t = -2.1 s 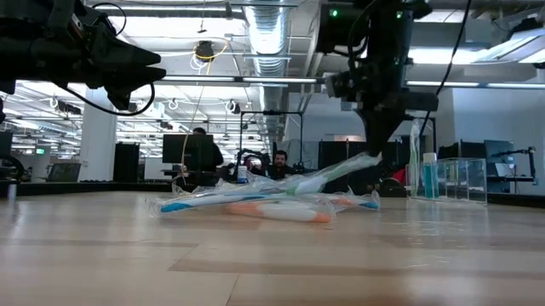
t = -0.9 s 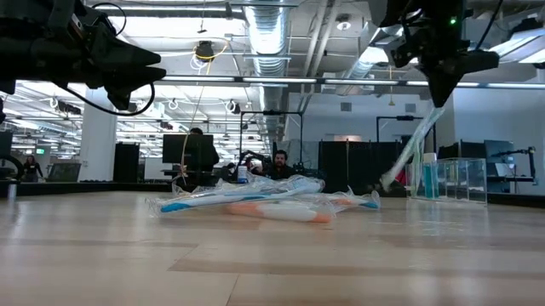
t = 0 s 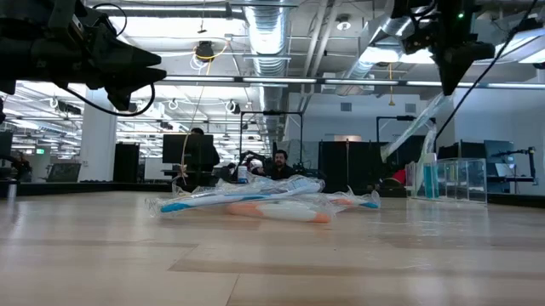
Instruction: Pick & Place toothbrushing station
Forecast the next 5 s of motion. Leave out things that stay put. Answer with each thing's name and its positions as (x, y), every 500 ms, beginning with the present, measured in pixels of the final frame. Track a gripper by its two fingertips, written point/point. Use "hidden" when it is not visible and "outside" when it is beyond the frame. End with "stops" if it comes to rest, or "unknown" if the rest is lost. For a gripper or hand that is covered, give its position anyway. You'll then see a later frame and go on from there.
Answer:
wrapped green toothbrush: (413, 128) (430, 110) (445, 120) (459, 130) (469, 126) (473, 128) (473, 135) (470, 143) (469, 150) (467, 158) (466, 161)
robot's right gripper: (447, 95)/(447, 95) (461, 86)/(461, 86) (472, 83)/(472, 83) (499, 97)/(499, 97) (509, 94)/(509, 94) (513, 95)/(513, 95) (504, 101)/(504, 101) (488, 107)/(488, 107) (478, 111)/(478, 111) (481, 111)/(478, 110) (469, 114)/(462, 110)

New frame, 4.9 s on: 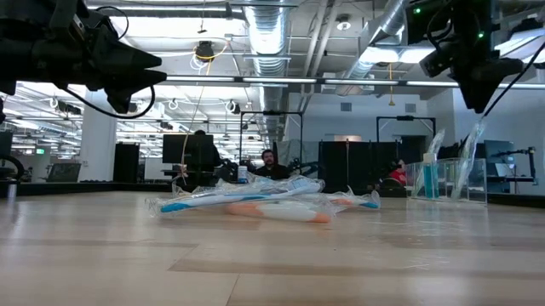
wrapped gray toothbrush: (249, 190) (249, 190) (249, 190) (249, 190) (250, 190) (253, 180) (264, 127) (276, 74) (278, 25) (280, 1) hidden
wrapped orange toothbrush: (267, 211) (267, 211) (267, 211) (267, 211) (267, 211) (266, 211) (261, 210) (256, 209) stops
robot's left gripper: (167, 75)/(162, 63) (168, 90)/(163, 79) (213, 117)/(212, 109) (240, 161)/(241, 154) (252, 189)/(254, 184) (254, 197)/(255, 195) (266, 147)/(266, 146) (275, 69)/(275, 69) (281, 24)/(281, 23) outside outside
robot's right gripper: (477, 113)/(470, 109) (449, 112)/(443, 108) (446, 111)/(441, 108) (443, 111)/(439, 108) (443, 111)/(439, 108) (443, 111)/(438, 108) (442, 111)/(438, 108) (401, 104)/(398, 103) (351, 12)/(347, 19) outside outside

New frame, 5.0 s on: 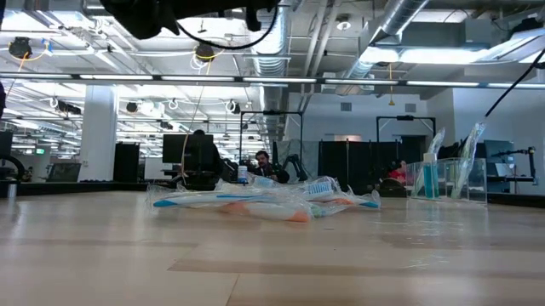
wrapped gray toothbrush: hidden hidden hidden (338, 9) (364, 34) (381, 63) (395, 95) (409, 128) (420, 154) (419, 157) (418, 160)
robot's right gripper: outside outside outside outside (361, 21)/(361, 21) (375, 56)/(375, 56) (398, 93)/(398, 93) (410, 112)/(410, 112) (413, 128)/(413, 128) (406, 136)/(407, 136) (405, 135)/(409, 136)

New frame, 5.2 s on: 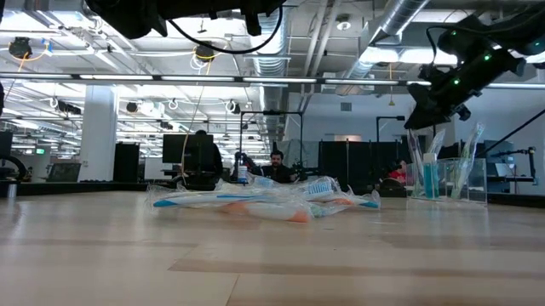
wrapped blue toothbrush: (243, 196) (243, 196) (243, 196) (243, 196) (242, 196) (241, 196) (239, 197) (238, 196) (256, 178) (282, 110) (308, 43)
robot's left gripper: outside outside (316, 41)/(318, 38) (285, 118)/(286, 115) (250, 146)/(249, 141) (224, 184)/(223, 181) (205, 200)/(203, 198) (202, 199)/(201, 199) (227, 178)/(227, 178) (272, 114)/(272, 114) (295, 50)/(295, 50)
robot's right gripper: (405, 128)/(410, 129) (405, 129)/(414, 131) (398, 119)/(405, 122) (391, 106)/(396, 110) (383, 93)/(386, 98) (379, 74)/(379, 80) (377, 68)/(377, 73) (377, 69)/(377, 75) (377, 69)/(377, 75) (377, 67)/(377, 73) (377, 64)/(376, 70)

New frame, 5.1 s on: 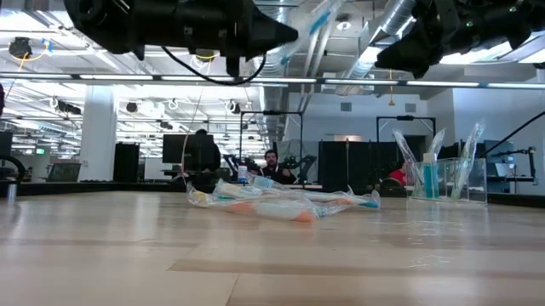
wrapped blue toothbrush: (315, 25) (311, 3) (335, 14) (355, 26) (362, 28) (362, 30) (370, 43) (382, 62) (394, 81) (410, 99) (421, 112)
robot's left gripper: (297, 34)/(297, 34) (302, 1)/(302, 1) (320, 20)/(320, 20) (346, 40)/(346, 40) (346, 41)/(346, 41) (346, 42)/(346, 42) (344, 45)/(347, 42) (318, 38)/(321, 33) (304, 47)/(306, 40) stops
robot's right gripper: (376, 56)/(374, 63) (371, 34)/(369, 42) (363, 30)/(360, 38) (365, 22)/(361, 31) (365, 11)/(362, 17) (364, 15)/(364, 16) (367, 20)/(366, 20) (378, 39)/(378, 39) (389, 73)/(389, 74) (407, 92)/(408, 93) (419, 103)/(419, 103)

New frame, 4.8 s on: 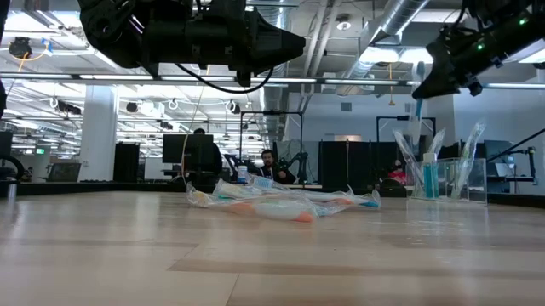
wrapped blue toothbrush: (418, 106) (423, 118) (418, 133) (419, 146) (418, 151) (416, 154) (414, 157) stops
robot's left gripper: (303, 49)/(305, 42) (303, 49)/(305, 43) (304, 48)/(306, 41) (304, 48)/(306, 41) (304, 48)/(306, 41) (304, 48)/(306, 41) (304, 49)/(306, 42) (304, 56)/(306, 49) (290, 113)/(292, 110) (256, 166)/(257, 166) (237, 176)/(238, 177)
robot's right gripper: (414, 97)/(415, 98) (417, 110)/(418, 110) (411, 124)/(412, 124) (414, 134)/(415, 134) (410, 140)/(412, 141) (410, 142)/(413, 143) (408, 142)/(416, 143) (400, 121)/(407, 123) (388, 106)/(391, 109) (384, 98)/(386, 102) (377, 109)/(378, 113)

